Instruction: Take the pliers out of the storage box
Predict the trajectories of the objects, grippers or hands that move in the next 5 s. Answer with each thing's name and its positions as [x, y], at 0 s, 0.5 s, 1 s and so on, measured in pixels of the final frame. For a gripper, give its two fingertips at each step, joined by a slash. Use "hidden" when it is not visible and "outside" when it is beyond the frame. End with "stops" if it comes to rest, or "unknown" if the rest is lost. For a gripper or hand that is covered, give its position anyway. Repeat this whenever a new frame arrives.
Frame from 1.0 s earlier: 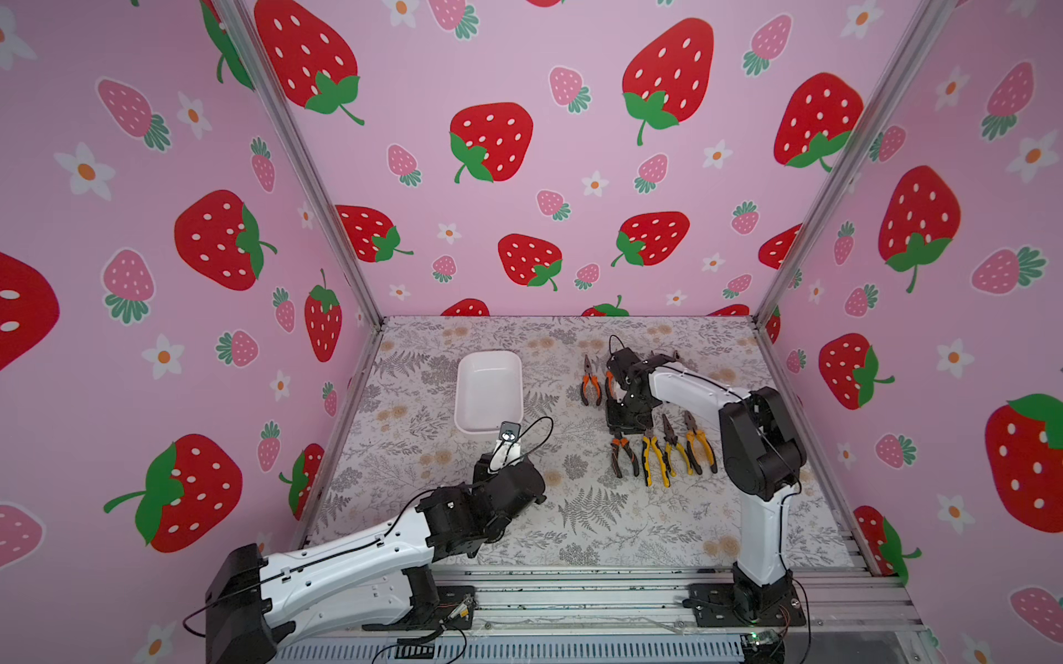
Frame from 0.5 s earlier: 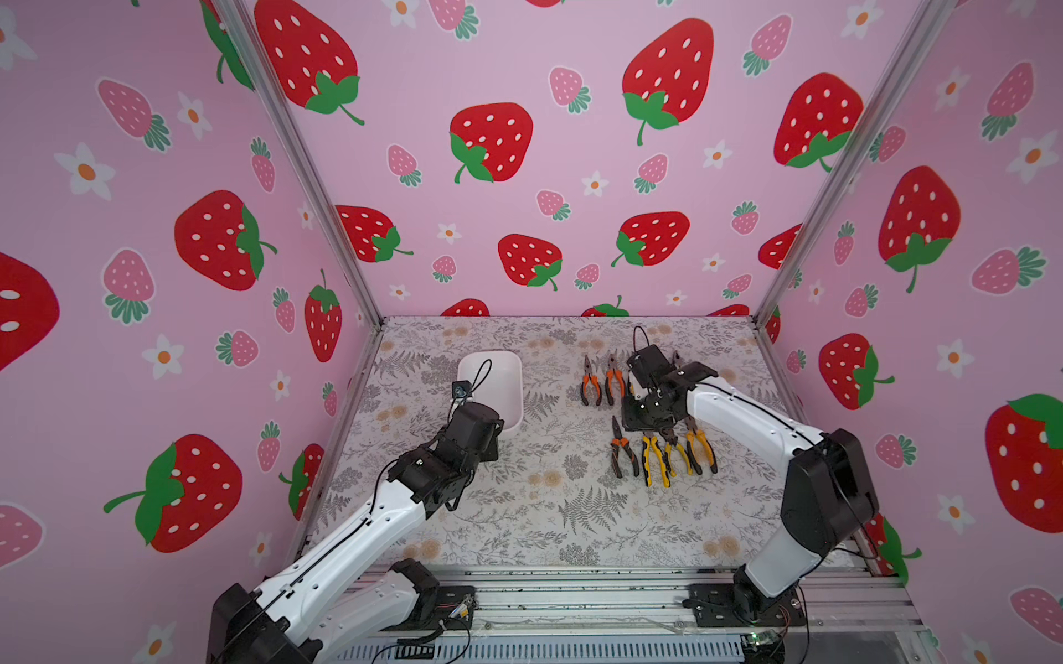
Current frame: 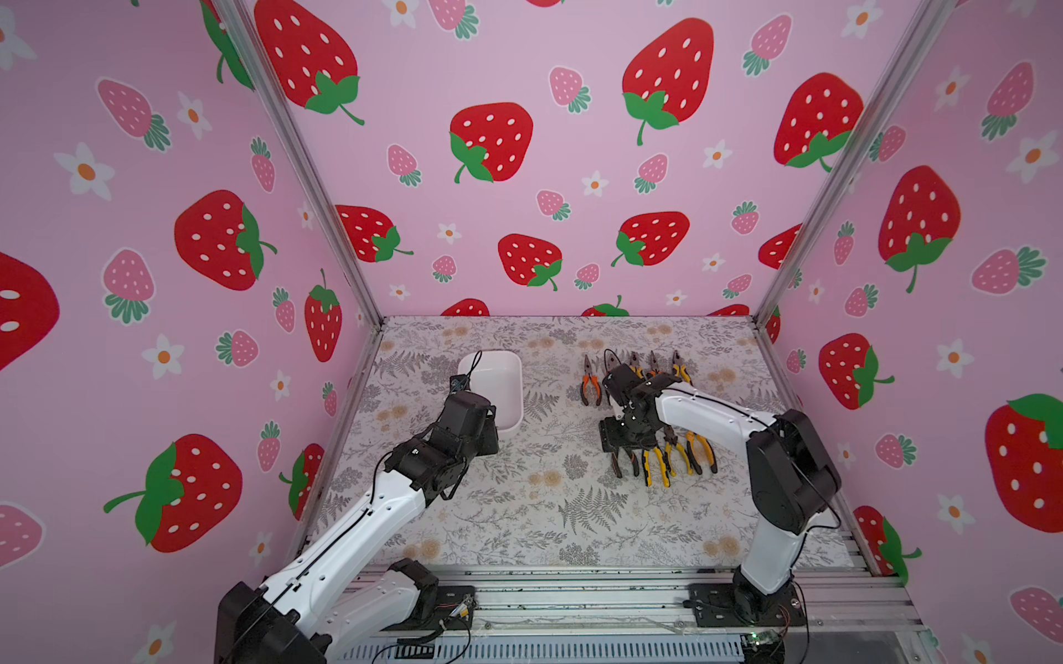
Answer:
robot's left gripper: [471, 427]/[492, 424] [471, 432]/[491, 429] [471, 434]/[492, 431] [471, 433]/[491, 430] [470, 433]/[490, 430] [470, 434]/[490, 431] [470, 435]/[491, 431] [468, 436]/[496, 433] [446, 409]/[470, 402] [432, 396]/[453, 392] [440, 401]/[461, 397]
robot's right gripper: [609, 449]/[636, 447] [611, 454]/[638, 454] [611, 460]/[634, 460] [613, 463]/[634, 464] [615, 464]/[636, 462] [617, 464]/[638, 462] [615, 465]/[639, 463] [618, 429]/[644, 428] [631, 451]/[656, 451] stops

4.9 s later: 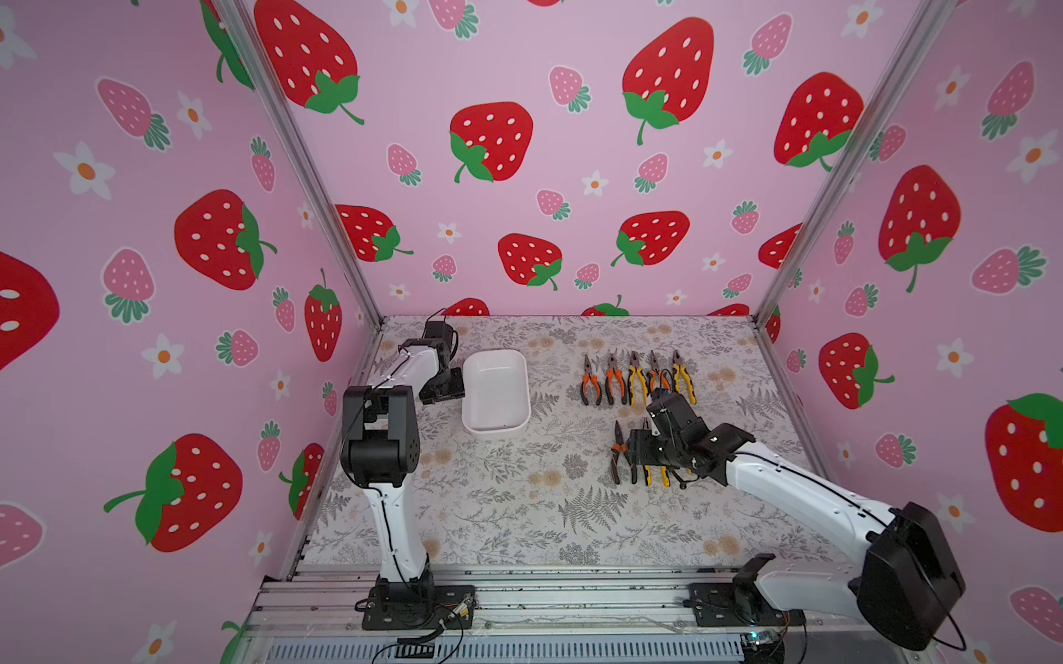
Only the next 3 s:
robot's left gripper: [438, 401]/[459, 397] [448, 401]/[469, 397] [407, 391]/[447, 373] [412, 418]/[452, 411] [428, 409]/[466, 407] stops
robot's right gripper: [630, 448]/[655, 449] [631, 448]/[657, 449] [703, 389]/[748, 397] [693, 417]/[733, 419] [692, 410]/[731, 412] stops

